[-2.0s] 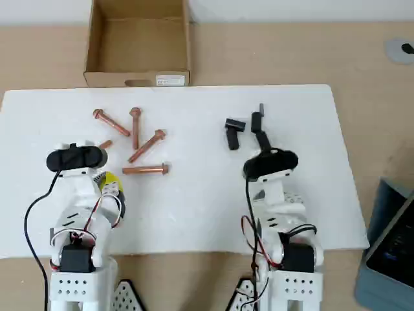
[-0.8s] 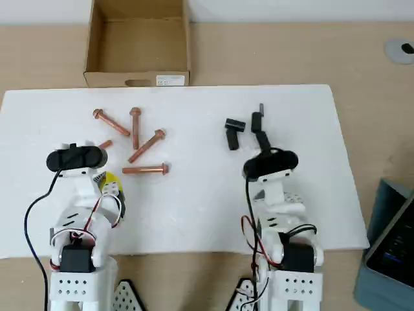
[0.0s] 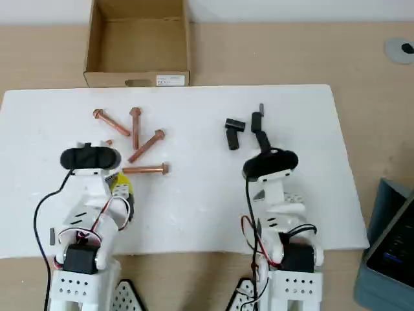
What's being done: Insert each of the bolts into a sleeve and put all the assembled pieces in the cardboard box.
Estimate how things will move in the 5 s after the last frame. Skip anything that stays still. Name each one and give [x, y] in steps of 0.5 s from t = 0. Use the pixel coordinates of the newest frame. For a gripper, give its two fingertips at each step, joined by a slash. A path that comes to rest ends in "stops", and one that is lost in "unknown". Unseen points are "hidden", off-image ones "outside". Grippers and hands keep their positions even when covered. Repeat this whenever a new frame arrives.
black sleeve: [263, 141] [263, 141] [263, 141] [263, 141] [263, 141] [263, 141] [263, 141] [263, 141] [263, 141] [263, 141] [286, 134]
left gripper: [116, 172]/[120, 172] [102, 165]/[106, 166] [92, 167]/[96, 167] [71, 163]/[76, 163] [70, 171]/[78, 170] [72, 172]/[90, 168] [72, 171]/[96, 166] [72, 171]/[97, 165] [72, 171]/[97, 165] [72, 171]/[97, 165] [100, 148]/[121, 148]
right gripper: [261, 179]/[265, 179] [270, 176]/[275, 176] [281, 155]/[287, 155] [284, 145]/[290, 144] [281, 142]/[289, 141] [270, 141]/[284, 137] [261, 140]/[278, 135] [259, 141]/[276, 135] [257, 143]/[272, 137] [257, 142]/[269, 137] [284, 138]/[292, 128]

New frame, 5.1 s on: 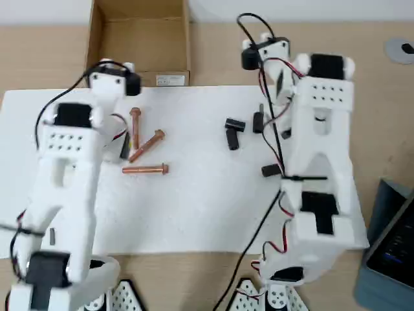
black sleeve: [291, 132] [313, 157] [311, 163] [311, 163] [311, 163] hidden hidden [294, 155] hidden hidden [188, 186]
copper bolt: [147, 146] [147, 146] [147, 146] [148, 146] [148, 141] [142, 135] [136, 150] [135, 157] [145, 148] [154, 153] [162, 157]
left gripper: [105, 144]/[126, 145] [130, 134]/[151, 139] [138, 132]/[157, 138] [146, 136]/[162, 142] [148, 130]/[156, 133] [142, 121]/[150, 124] [133, 134]/[142, 136] [128, 144]/[138, 143] [132, 141]/[143, 135] [140, 147]/[151, 141] [147, 154]/[160, 147]
right gripper: [289, 137]/[296, 126] [312, 163]/[317, 150] [310, 168]/[315, 156] [310, 168]/[315, 156] [313, 170]/[318, 158] [319, 171]/[325, 159] [310, 166]/[317, 154] [268, 163]/[276, 151] [222, 169]/[234, 158] [203, 181]/[215, 169] [184, 193]/[196, 181]

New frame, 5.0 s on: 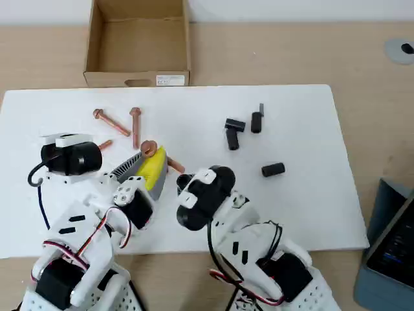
black sleeve: [188, 186] [189, 184] hidden hidden hidden hidden hidden [191, 87] [166, 50] hidden hidden
copper bolt: [162, 157] [162, 157] [172, 167] [181, 177] [192, 183] [205, 178] hidden hidden hidden hidden [152, 55]
left gripper: [147, 154]/[160, 147] [147, 154]/[160, 147] [157, 163]/[169, 158] [166, 172]/[179, 168] [169, 171]/[190, 172] [130, 148]/[147, 150] [104, 150]/[112, 150] [101, 170]/[107, 170] [100, 178]/[105, 178] stops
right gripper: [184, 193]/[196, 181] [184, 191]/[196, 179] [184, 192]/[196, 180] [184, 193]/[196, 180] [185, 193]/[197, 180] [197, 184]/[208, 172] [200, 152]/[210, 141] [191, 110]/[201, 98] [163, 56]/[172, 45] [148, 57]/[156, 47] [149, 62]/[157, 51]

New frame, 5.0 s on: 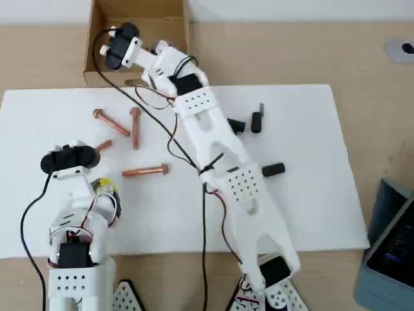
black sleeve: hidden hidden hidden [152, 68] [141, 81] stops
copper bolt: [152, 55] [149, 58] [147, 61] [144, 64] [134, 78] [135, 82] stops
black sleeve: [232, 139] hidden hidden hidden [232, 139] [232, 139] [232, 139] [233, 140] [236, 136] [239, 126] hidden
right gripper: [149, 62]/[157, 51] [163, 67]/[174, 54] [177, 72]/[191, 57] [191, 76]/[208, 60] [216, 102]/[234, 92] [225, 125]/[244, 119] [225, 135]/[243, 130] [227, 140]/[242, 136] [230, 137]/[242, 133] [235, 130]/[247, 123] [259, 128]/[269, 119]

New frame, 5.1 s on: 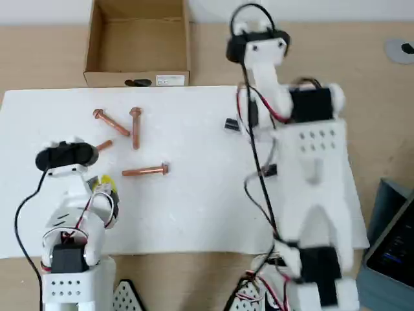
black sleeve: hidden [298, 141] [302, 151] [306, 162] [310, 172] [310, 172] [310, 172] [310, 170] hidden hidden [207, 177]
copper bolt: [146, 171] [146, 171] [146, 171] [146, 171] [146, 171] [146, 171] [146, 172] [145, 162] [139, 172] [133, 183] [136, 176]
left gripper: [94, 177]/[105, 175] [99, 174]/[119, 171] [115, 170]/[131, 174] [131, 166]/[142, 177] [148, 163]/[154, 180] [152, 164]/[157, 176] [154, 168]/[157, 176] [153, 154]/[158, 161] [144, 161]/[152, 166] [134, 170]/[145, 172] [129, 167]/[141, 162]
right gripper: [265, 128]/[274, 119] [298, 148]/[304, 135] [302, 158]/[308, 145] [306, 169]/[311, 155] [309, 179]/[315, 166] [309, 179]/[315, 166] [309, 179]/[315, 166] [310, 177]/[316, 163] [281, 173]/[289, 160] [244, 172]/[254, 160] [204, 185]/[215, 172]

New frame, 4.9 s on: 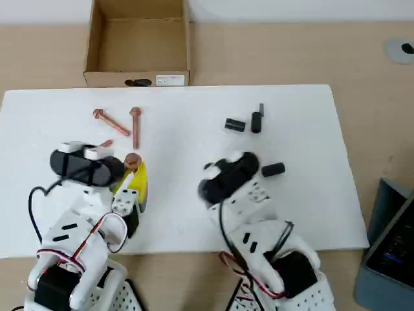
black sleeve: [214, 172] [180, 195] [179, 194] [178, 193] [177, 192] [177, 192] [177, 192] [177, 192] hidden hidden [218, 102]
copper bolt: [135, 176] [141, 174] [143, 173] [146, 172] [150, 172] [160, 179] [170, 186] [185, 184] [207, 170] [230, 156] hidden
left gripper: [129, 167]/[142, 163] [129, 168]/[140, 161] [130, 167]/[142, 159] [131, 165]/[143, 158] [135, 165]/[146, 158] [145, 172]/[157, 168] [155, 180]/[167, 177] [151, 184]/[162, 183] [125, 184]/[133, 183] [98, 183]/[104, 183] [93, 187]/[98, 187]
right gripper: [210, 180]/[222, 168] [177, 202]/[188, 189] [176, 201]/[187, 188] [175, 200]/[186, 187] [174, 200]/[185, 187] [174, 200]/[185, 187] [174, 200]/[185, 187] [182, 193]/[193, 181] [202, 176]/[213, 164] [221, 160]/[233, 148] [216, 118]/[226, 107]

